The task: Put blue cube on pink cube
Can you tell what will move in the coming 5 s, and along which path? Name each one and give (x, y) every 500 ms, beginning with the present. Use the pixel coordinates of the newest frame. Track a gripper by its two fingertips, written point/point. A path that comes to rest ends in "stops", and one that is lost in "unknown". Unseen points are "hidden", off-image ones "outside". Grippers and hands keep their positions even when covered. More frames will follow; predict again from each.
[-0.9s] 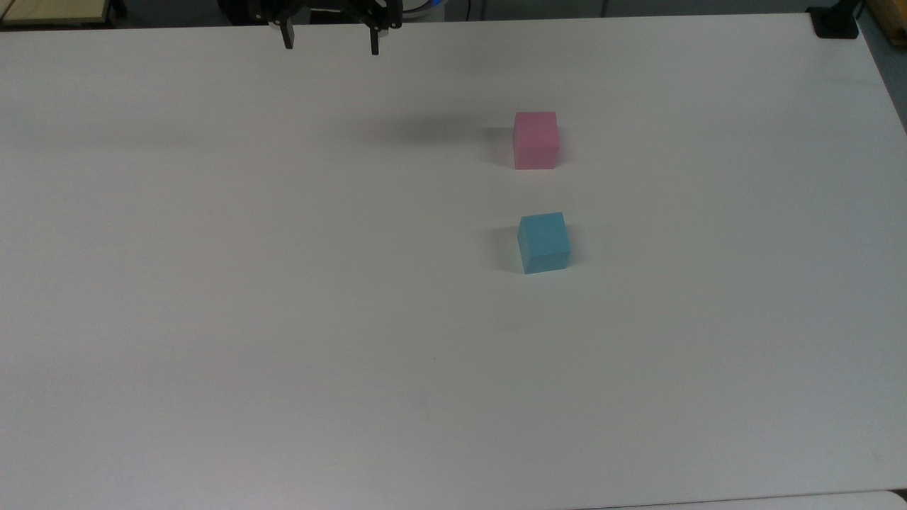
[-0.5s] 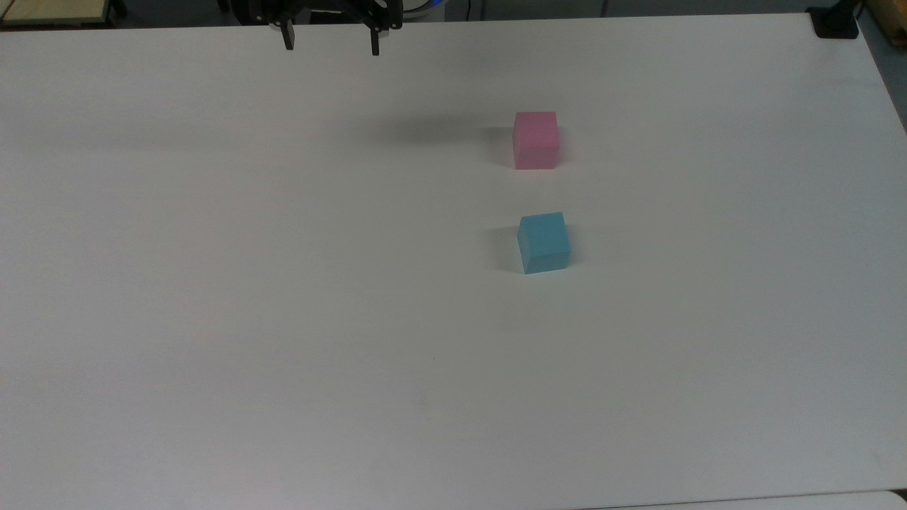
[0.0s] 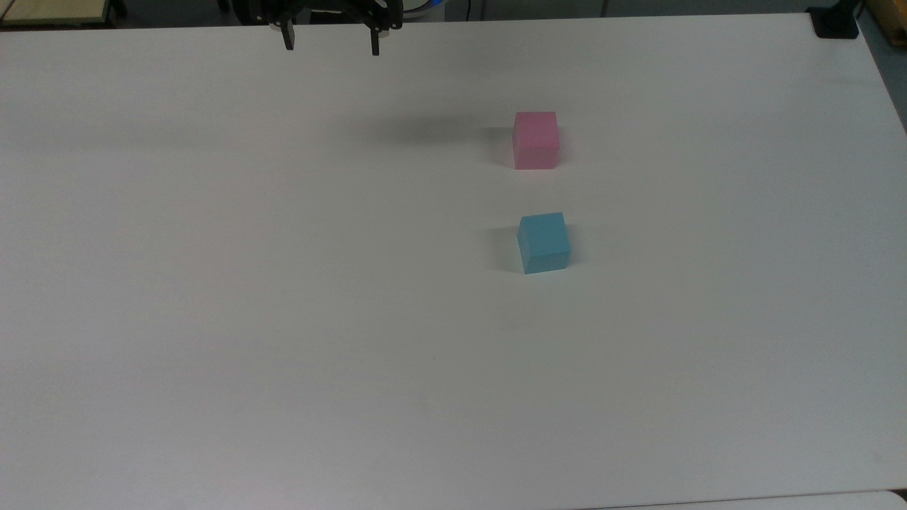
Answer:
blue cube: (544, 242) (544, 242) (544, 242) (544, 242) (544, 242) (544, 242) (544, 242) (544, 242) (547, 246) (550, 211) (548, 161)
black robot gripper: (289, 50)/(376, 55) (299, 58)/(384, 62) (362, 91)/(445, 89) (469, 122)/(547, 115) (534, 177)/(609, 170) (536, 214)/(604, 208) (515, 242)/(581, 237) (522, 250)/(573, 247) (529, 253)/(572, 247) (531, 217)/(577, 209) (528, 167)/(577, 159)

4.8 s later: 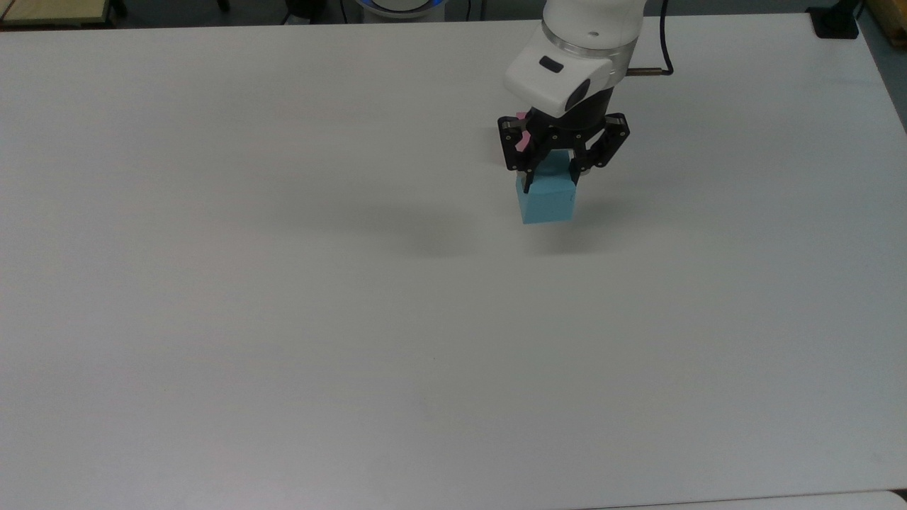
blue cube: (546, 187) (551, 122) (559, 76) (559, 76) (553, 102) (551, 116) stops
black robot gripper: (526, 193)/(575, 184) (532, 129)/(579, 120) (540, 83)/(587, 73) (540, 84)/(585, 73) (536, 109)/(578, 100) (530, 125)/(577, 117) (521, 125)/(579, 118) (513, 122)/(577, 116) (505, 115)/(570, 110) (503, 108)/(569, 104) (491, 90)/(562, 88)

